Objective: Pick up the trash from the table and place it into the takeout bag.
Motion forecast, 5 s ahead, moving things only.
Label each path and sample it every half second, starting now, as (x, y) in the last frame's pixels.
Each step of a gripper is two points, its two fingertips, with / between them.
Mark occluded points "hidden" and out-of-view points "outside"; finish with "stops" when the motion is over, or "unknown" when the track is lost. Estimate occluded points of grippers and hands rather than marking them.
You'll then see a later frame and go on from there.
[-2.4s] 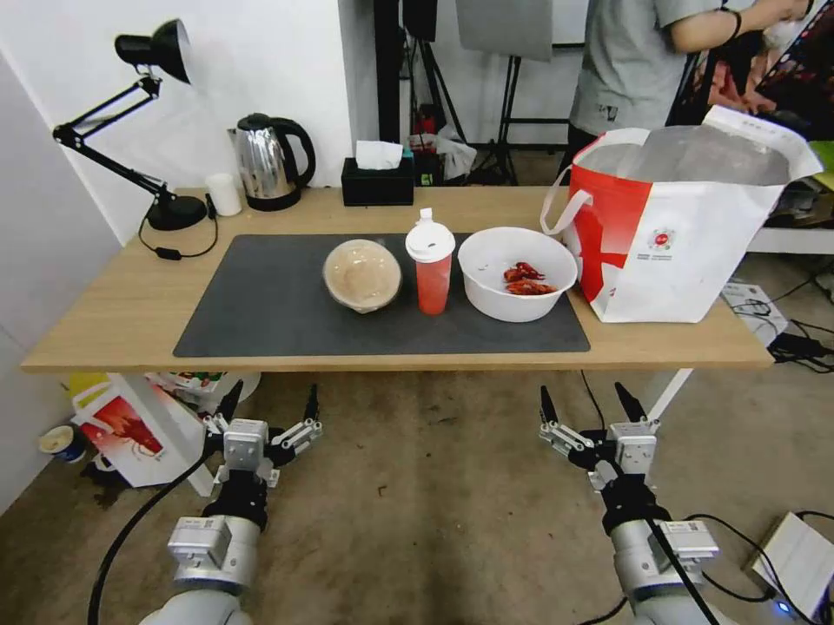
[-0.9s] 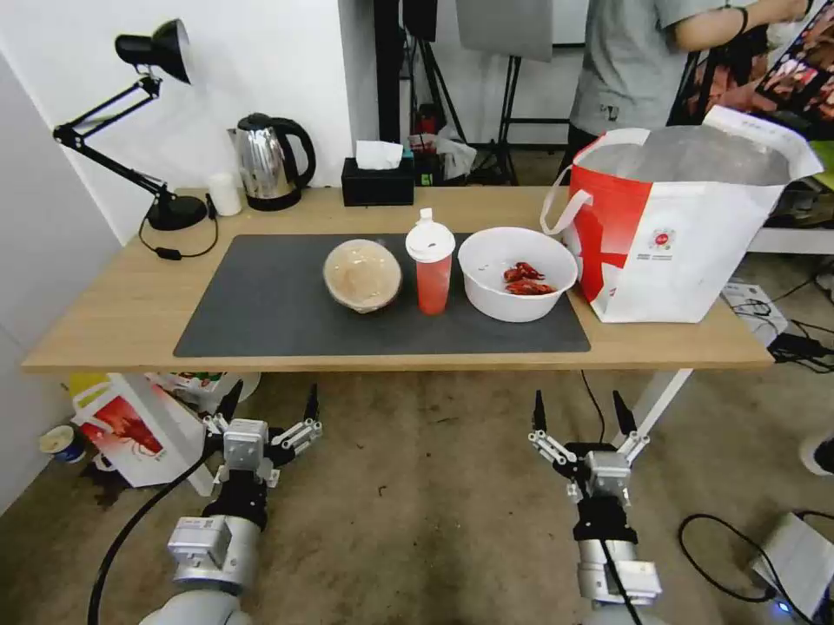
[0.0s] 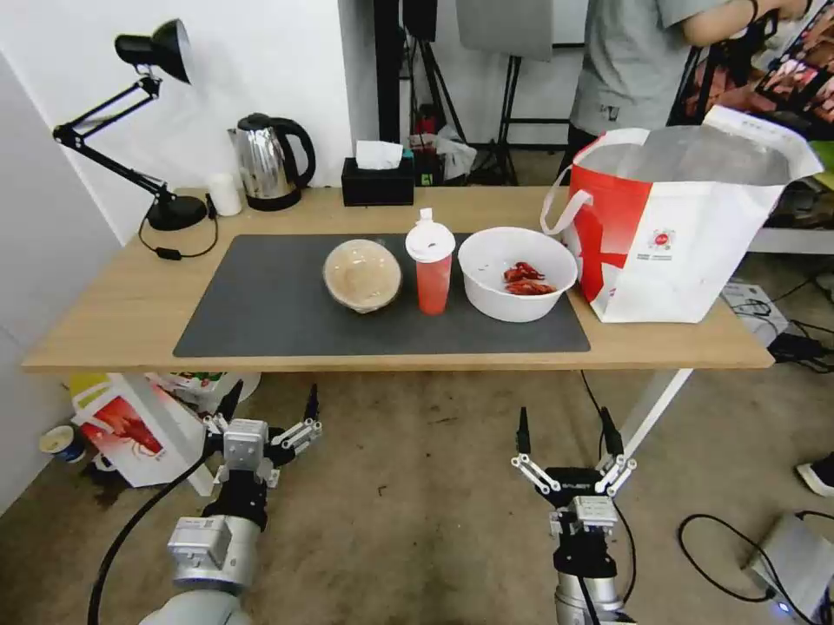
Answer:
right gripper: (524, 406)/(605, 408) (511, 359)/(599, 351) (516, 320)/(605, 307) (511, 304)/(599, 281) (519, 286)/(603, 247) (540, 253)/(619, 199) (525, 253)/(589, 189) (526, 256)/(572, 176) (541, 239)/(580, 149) (553, 267)/(576, 179) (564, 309)/(568, 223)

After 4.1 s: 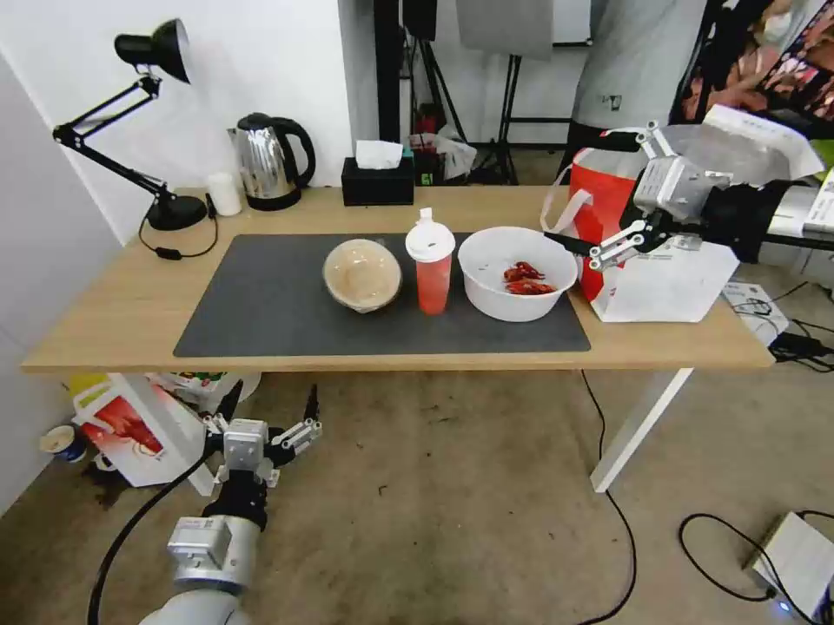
right gripper: (545, 234)/(582, 143) (556, 276)/(574, 188) (566, 317)/(566, 232) (556, 327)/(546, 244) (532, 306)/(521, 228) (527, 312)/(516, 242) (516, 308)/(503, 242) (506, 304)/(493, 244) (513, 310)/(501, 252) (521, 317)/(510, 261) (519, 327)/(509, 274)

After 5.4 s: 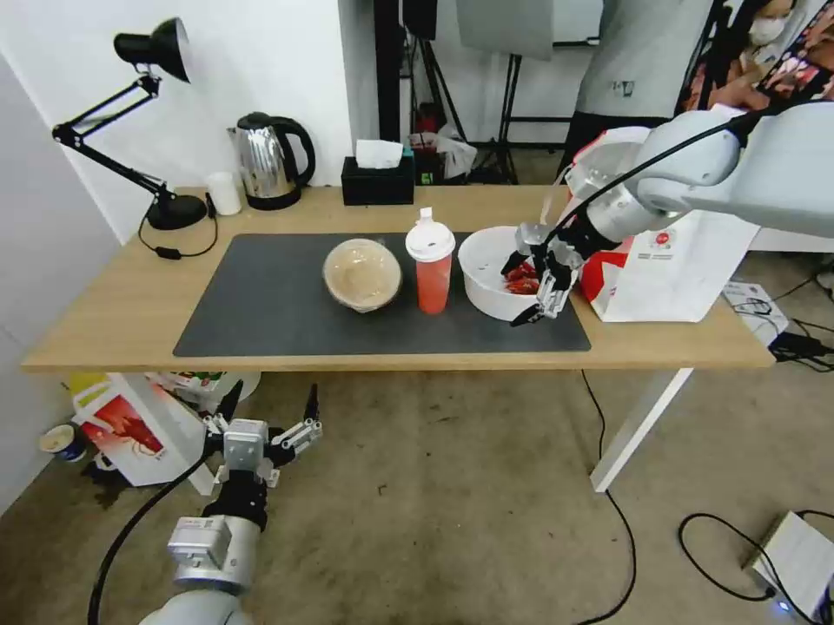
right gripper: (511, 324)/(502, 273) (511, 321)/(503, 272) (505, 320)/(499, 276) (502, 313)/(499, 289) (503, 305)/(503, 294) (502, 296)/(502, 286) (504, 291)/(501, 262) (512, 299)/(507, 255) (506, 311)/(501, 268) (500, 320)/(496, 279) (500, 319)/(496, 280)

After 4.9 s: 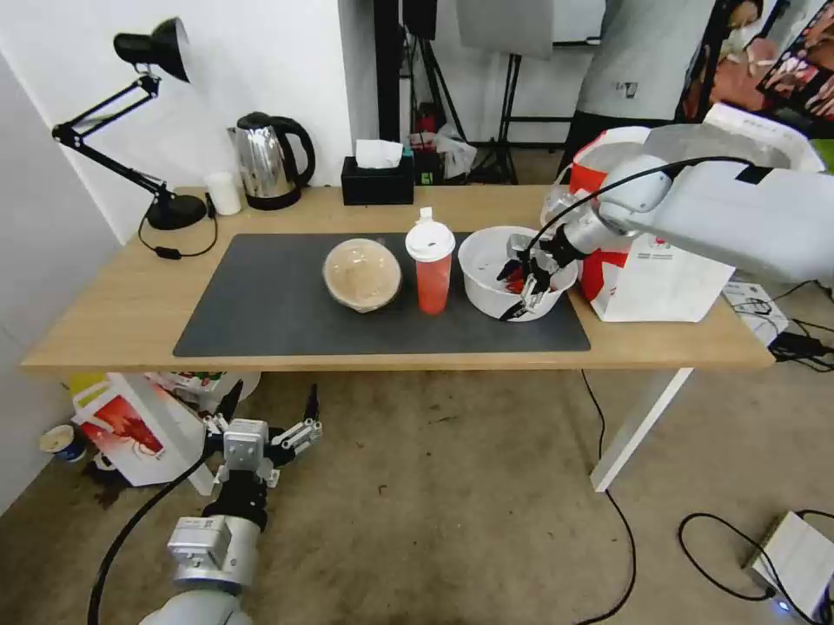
white plastic bowl with crayfish: (517, 273) (517, 273) (516, 269) (514, 265) (515, 257) (515, 235) (512, 210) (500, 185) (485, 160) (502, 122) (536, 89)
right gripper: (500, 319)/(496, 279) (499, 318)/(496, 286) (500, 306)/(499, 284) (500, 295)/(501, 282) (503, 282)/(506, 275) (504, 260)/(507, 252) (501, 236)/(505, 228) (492, 213)/(496, 205) (477, 189)/(481, 181) (491, 152)/(496, 145) (522, 121)/(526, 113)

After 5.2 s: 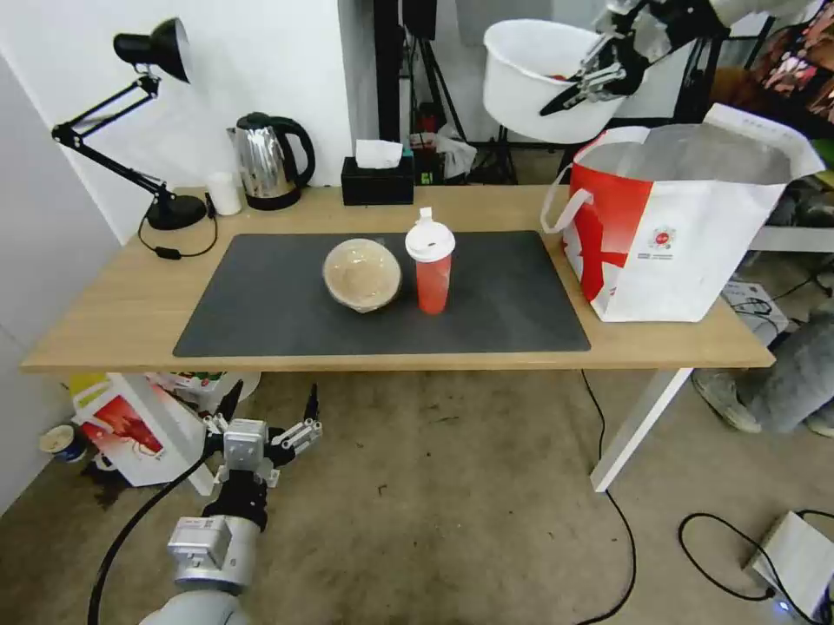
white plastic bowl with crayfish: (555, 81) (601, 83) (635, 95) (648, 111) (654, 105) (667, 104) (683, 115) (688, 121) (677, 151) (664, 195) (660, 212)
right gripper: (540, 113)/(543, 105) (585, 116)/(589, 108) (618, 129)/(622, 121) (629, 145)/(633, 137) (636, 141)/(640, 133) (645, 141)/(649, 133) (662, 152)/(666, 144) (665, 157)/(669, 149) (654, 156)/(659, 144) (648, 163)/(654, 128) (632, 163)/(653, 111)

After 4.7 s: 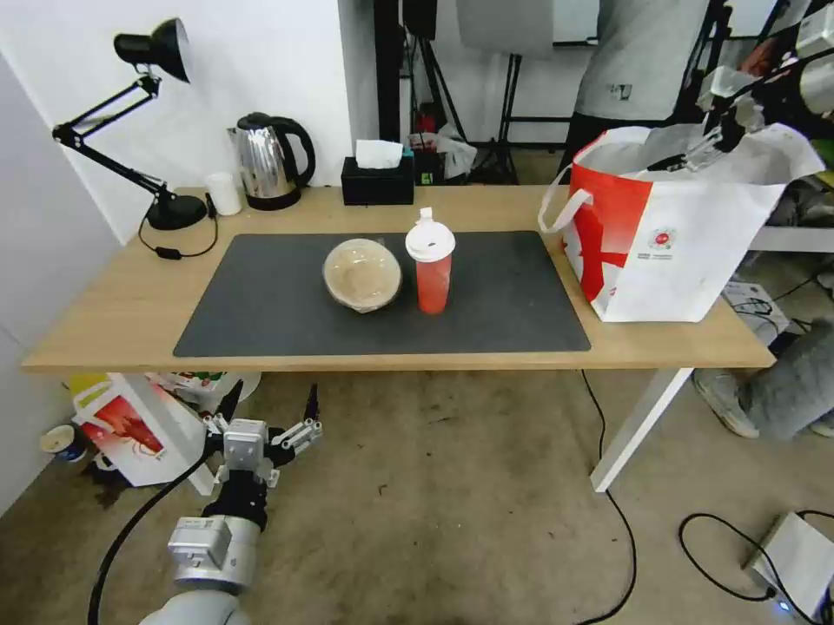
right gripper: (648, 168)/(655, 120) (622, 161)/(651, 105) (624, 170)/(675, 113) (629, 185)/(693, 133) (622, 201)/(696, 162) (608, 235)/(689, 210) (583, 278)/(661, 262) (556, 314)/(631, 303) (544, 338)/(619, 326) (543, 353)/(619, 343) (542, 362)/(618, 356)

